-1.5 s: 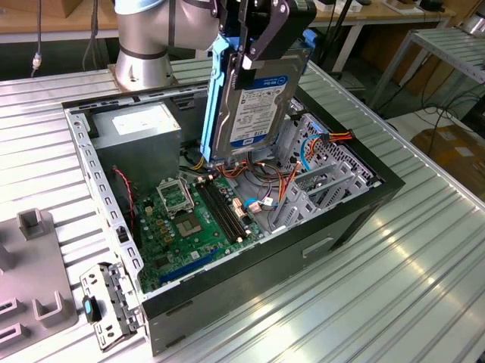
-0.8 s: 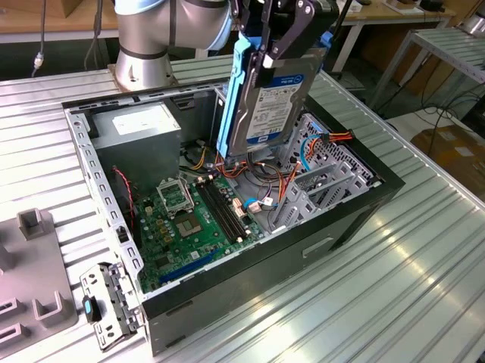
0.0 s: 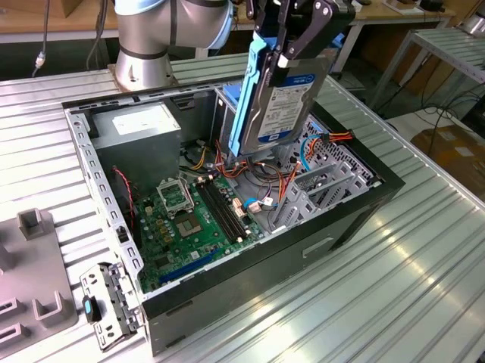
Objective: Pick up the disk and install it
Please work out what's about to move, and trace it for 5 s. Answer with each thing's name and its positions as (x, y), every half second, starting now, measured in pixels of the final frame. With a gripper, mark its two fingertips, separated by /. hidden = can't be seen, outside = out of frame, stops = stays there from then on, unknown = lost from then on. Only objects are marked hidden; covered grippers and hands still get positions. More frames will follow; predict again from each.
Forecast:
hard drive in blue caddy: (283, 96) (286, 99) (289, 101) (292, 104) (295, 106) (296, 107) (298, 109) (303, 111) (308, 112) (313, 114) (329, 126)
gripper: (264, 69)/(277, 83) (269, 71)/(282, 85) (275, 77)/(288, 91) (276, 78)/(290, 92) (277, 79)/(290, 93) (277, 79)/(290, 93) (279, 82)/(293, 97) (285, 87)/(299, 102) (291, 88)/(305, 103) (298, 89)/(312, 103) (320, 100)/(334, 114)

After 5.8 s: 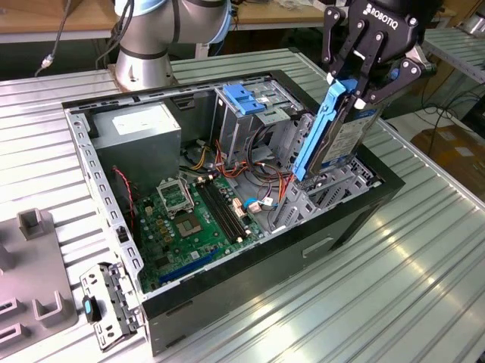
hard drive in blue caddy: (341, 129) (342, 132) (342, 135) (341, 138) (339, 140) (338, 142) (337, 144) stops
gripper: (334, 105)/(348, 118) (338, 107)/(352, 120) (336, 111)/(350, 124) (335, 114)/(348, 126) (334, 117)/(348, 130) (333, 120)/(346, 133) (331, 123)/(345, 136) (329, 127)/(342, 140) stops

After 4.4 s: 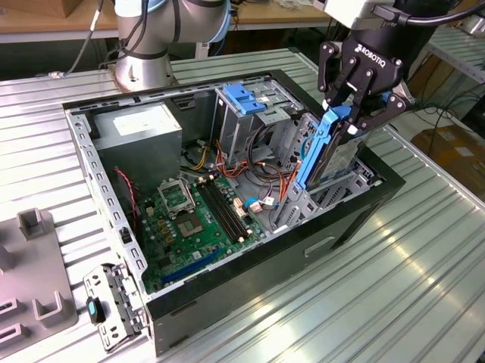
hard drive in blue caddy: (336, 147) (336, 147) (336, 147) (336, 148) (327, 168) (313, 200) stops
gripper: (329, 126)/(342, 139) (328, 126)/(341, 139) (328, 128)/(340, 141) (327, 129)/(340, 142) (326, 127)/(342, 143) (325, 130)/(340, 145) (331, 138)/(335, 141) (332, 143)/(333, 143) (335, 147)/(335, 147) stops

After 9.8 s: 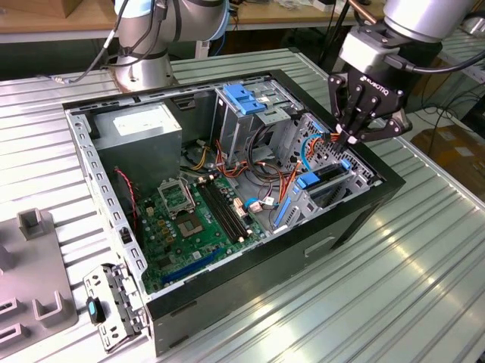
gripper: (342, 146)/(342, 147) (342, 146)/(343, 146) (344, 144)/(344, 145) (347, 142)/(348, 142) (351, 139)/(351, 140) (353, 137)/(353, 138) (355, 135)/(355, 135) (357, 133)/(357, 133) stops

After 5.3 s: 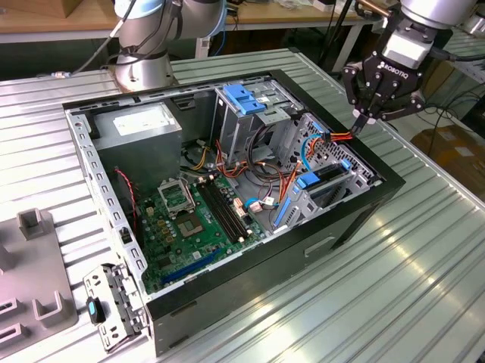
gripper: (357, 128)/(357, 128) (356, 124)/(357, 125) (356, 125)/(356, 125) (356, 125)/(356, 125) (354, 125)/(359, 127) (354, 126)/(359, 128) (352, 127)/(360, 129) (351, 129)/(360, 130) (349, 130)/(361, 132) stops

